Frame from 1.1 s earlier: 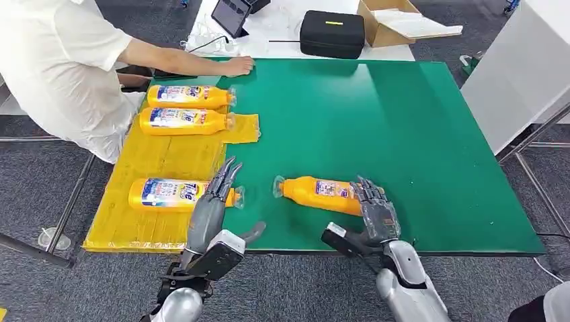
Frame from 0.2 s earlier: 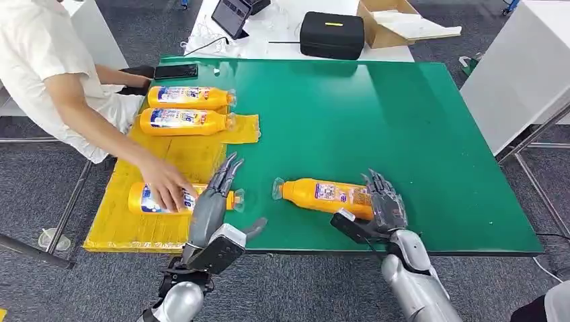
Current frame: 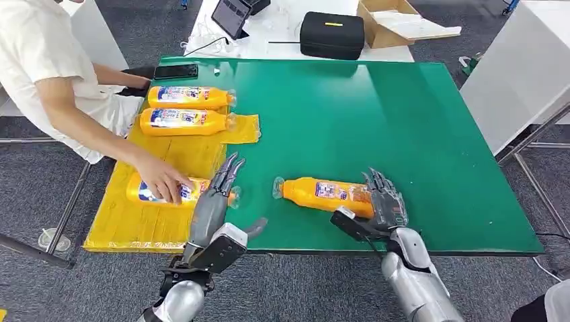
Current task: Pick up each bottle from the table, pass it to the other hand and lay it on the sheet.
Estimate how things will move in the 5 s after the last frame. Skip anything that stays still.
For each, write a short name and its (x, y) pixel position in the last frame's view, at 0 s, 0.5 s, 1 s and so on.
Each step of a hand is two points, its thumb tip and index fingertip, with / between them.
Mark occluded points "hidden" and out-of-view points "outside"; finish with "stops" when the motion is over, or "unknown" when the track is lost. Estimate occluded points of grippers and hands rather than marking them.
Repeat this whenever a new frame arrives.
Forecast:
orange detergent bottle: (181, 191) (170, 159) (175, 150) (176, 145) stops
orange detergent bottle: (329, 196) (328, 188) (326, 186) (315, 189) (305, 180) (284, 179) (260, 182) (244, 183) (238, 179) (174, 175) (149, 181)
left robot hand: (265, 220)/(245, 160) (272, 220)/(253, 159) (276, 222)/(257, 161) (274, 228)/(246, 169) (270, 227)/(246, 174) (268, 217)/(239, 174) (267, 204)/(229, 172) (265, 195)/(221, 169) (261, 190)/(217, 166) (207, 180)/(147, 173) (171, 194)/(142, 163)
right robot hand: (346, 218)/(363, 173) (346, 206)/(363, 172) (348, 204)/(360, 174) (333, 223)/(347, 188) (320, 221)/(338, 181) (301, 220)/(319, 179) (281, 221)/(296, 179) (267, 224)/(280, 178) (261, 227)/(275, 176) (313, 232)/(346, 183) (409, 237)/(446, 187)
human hand on the left: (193, 186)/(180, 202) (181, 156)/(167, 168) (184, 140)/(172, 154) (224, 76)/(226, 86) (246, 68)/(254, 75) (249, 70)/(258, 76) stops

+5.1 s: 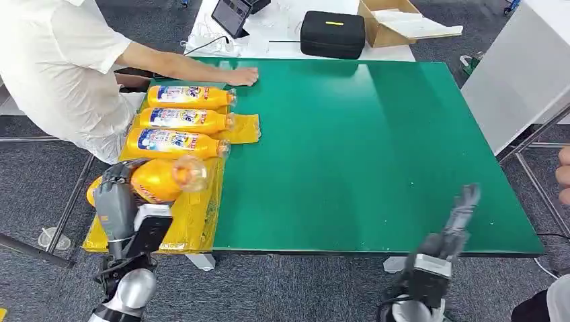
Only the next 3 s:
orange detergent bottle: (146, 183) (163, 199) (172, 201) (176, 193) (177, 189) (179, 202) (180, 198)
left robot hand: (166, 197)/(145, 160) (180, 209)/(173, 178) (188, 211)/(192, 176) (190, 206)/(198, 170) (191, 205)/(199, 171) (211, 228)/(206, 181) (221, 230)/(203, 178)
right robot hand: (429, 238)/(467, 188) (434, 232)/(475, 176) (431, 229)/(471, 170) (421, 226)/(459, 168) (416, 222)/(450, 167) (421, 229)/(455, 179) (416, 232)/(445, 177)
human hand on the right: (561, 155)/(557, 174) (562, 162)/(547, 178) (565, 173)/(549, 186) (568, 180)/(557, 189) outside outside outside

